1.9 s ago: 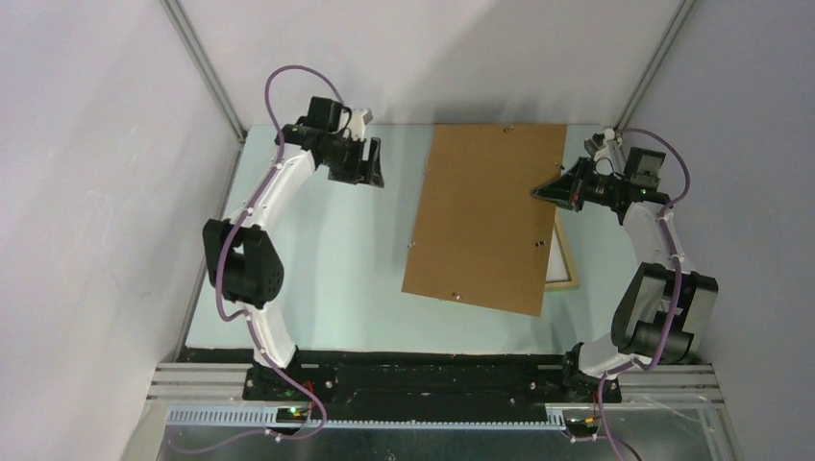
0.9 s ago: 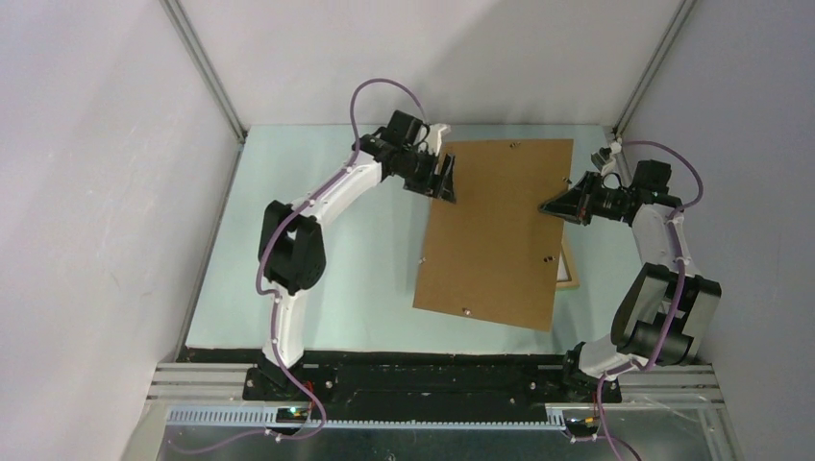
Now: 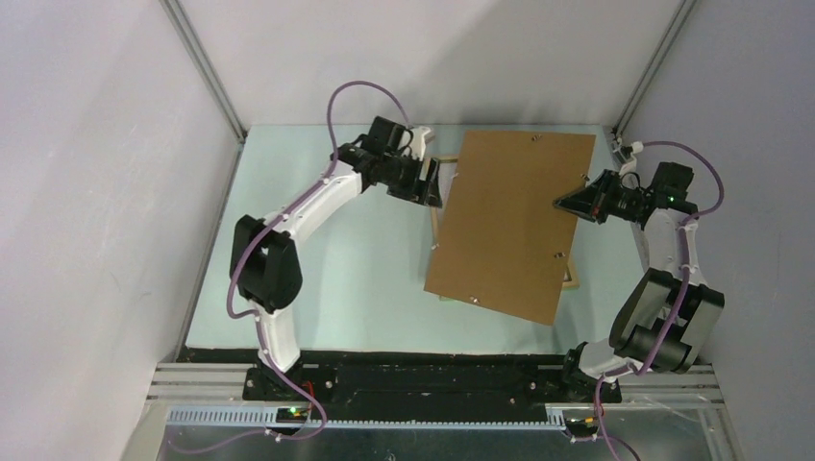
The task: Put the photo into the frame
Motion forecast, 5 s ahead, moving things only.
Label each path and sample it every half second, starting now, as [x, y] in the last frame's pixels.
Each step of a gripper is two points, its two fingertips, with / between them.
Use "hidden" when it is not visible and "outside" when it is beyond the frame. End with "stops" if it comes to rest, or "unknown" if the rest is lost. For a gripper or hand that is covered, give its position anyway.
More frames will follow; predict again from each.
brown backing board: [507, 219] [516, 232] [521, 251] [521, 250] [511, 243] [482, 236] [459, 231] [450, 230] [444, 232] stops
wooden picture frame: [497, 224] [497, 224] [497, 224] [495, 224] [472, 228] [441, 233] [425, 235] stops
white photo sheet: [497, 224] [497, 224] [497, 224] [495, 224] [472, 228] [441, 233] [425, 235] stops
robot's left gripper: [419, 198]/[442, 205] [415, 200]/[437, 201] [430, 212]/[445, 213] [431, 217]/[437, 217] [409, 219]/[413, 219] [374, 225]/[379, 225] [358, 228]/[364, 228] [335, 220]/[366, 222] [363, 197]/[391, 200] [383, 198]/[409, 204] [382, 202]/[407, 208]
robot's right gripper: [555, 203]/[555, 203] [566, 215]/[566, 215] [570, 233]/[570, 233] [571, 233]/[571, 233] [562, 223]/[562, 223] [526, 210]/[526, 210] [498, 203]/[498, 203] [491, 202]/[491, 202] [483, 203]/[483, 203] stops

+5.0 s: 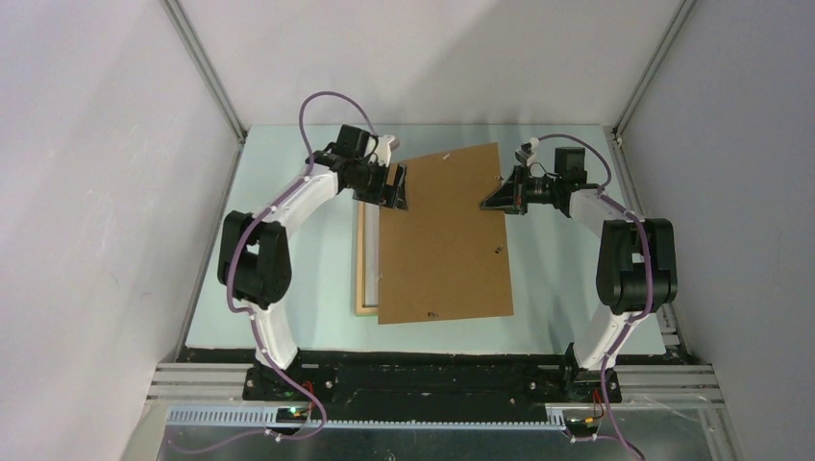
brown backing board: [442, 236] [443, 236] [444, 234] [444, 233] [449, 228] [450, 228] [450, 227] [452, 227] [452, 226] [453, 223] [449, 219]
robot's left gripper: [382, 202]/[407, 208] [382, 202]/[407, 209] [385, 208]/[408, 214] [380, 213]/[405, 220] [374, 228]/[399, 238] [387, 252]/[408, 265] [391, 261]/[410, 275] [391, 263]/[410, 278] [391, 264]/[409, 280] [383, 255]/[403, 271] [352, 227]/[375, 239]
robot's right gripper: [480, 206]/[480, 206] [481, 206]/[481, 206] [482, 204]/[482, 204] [484, 203]/[484, 203] [491, 200]/[491, 200] [491, 199]/[491, 199] [491, 199]/[491, 199] [492, 199]/[492, 199] [494, 198]/[494, 198] [495, 197]/[495, 197] [492, 191]/[492, 191]

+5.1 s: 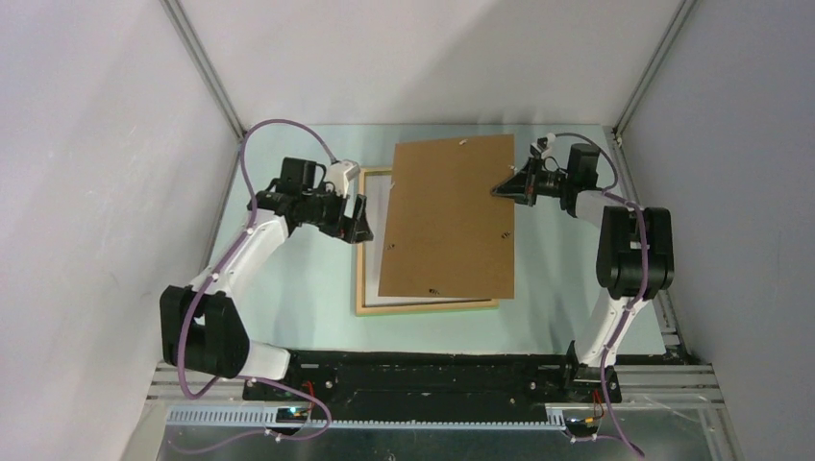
brown backing board: [448, 218] [440, 221] [431, 225] [426, 227] [424, 228] [423, 229] stops
robot's left gripper: [348, 226]/[372, 236] [336, 220]/[361, 228] stops
robot's right gripper: [491, 192]/[491, 192] [481, 195]/[481, 195] [470, 198]/[470, 198] [465, 199]/[465, 199] [460, 200]/[460, 200] [458, 202]/[458, 202] [457, 202]/[457, 202] [456, 204]/[456, 204] [451, 200]/[458, 213] [447, 204]/[466, 215] [447, 210]/[470, 216]

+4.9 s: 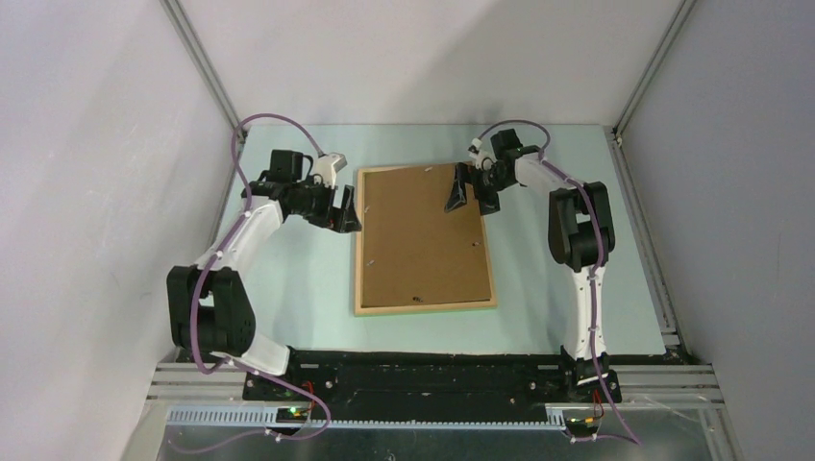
robot's right gripper: [447, 210]/[469, 216] [445, 210]/[468, 214] [445, 216]/[471, 215] [447, 217]/[475, 214] [453, 210]/[481, 205] [456, 200]/[482, 189] [451, 201]/[474, 189] [449, 203]/[472, 191] [449, 203]/[471, 192] [449, 202]/[470, 194] [448, 206]/[471, 200]

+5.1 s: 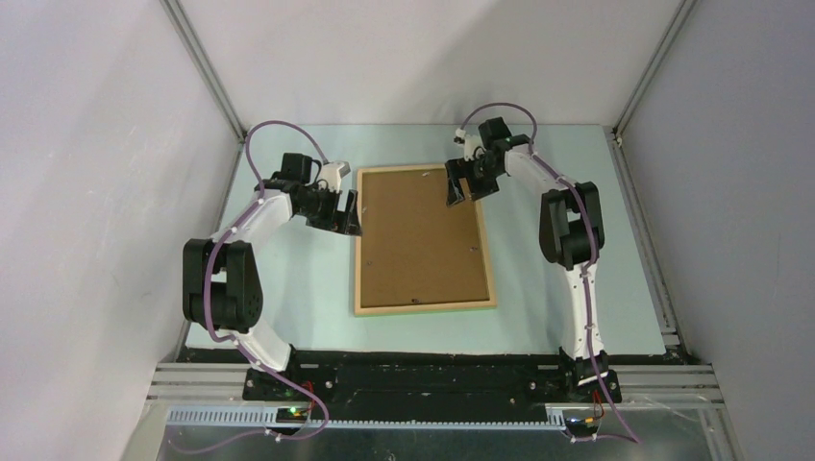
robot's left gripper: [336, 227]/[361, 232] [333, 228]/[359, 231] [339, 222]/[364, 224] [350, 231]/[365, 232] [357, 233]/[363, 233] stops
robot's right gripper: [449, 204]/[472, 199] [458, 202]/[483, 194] [471, 202]/[498, 195] [474, 201]/[500, 197] [473, 199]/[499, 196] [469, 192]/[495, 191] [467, 196]/[490, 193] [469, 198]/[487, 193] stops

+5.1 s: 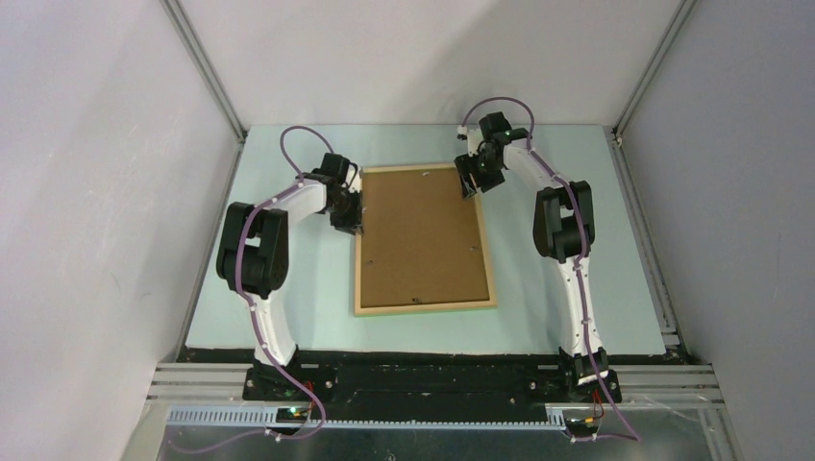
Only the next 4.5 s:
robot's right gripper: [466, 197]/[482, 191] [474, 215]/[493, 209] [473, 239]/[491, 232] [469, 243]/[487, 235] [471, 249]/[487, 240] [475, 248]/[488, 241] [478, 248]/[490, 241] [479, 248]/[487, 243] [480, 247]/[490, 240] [476, 226]/[491, 221]

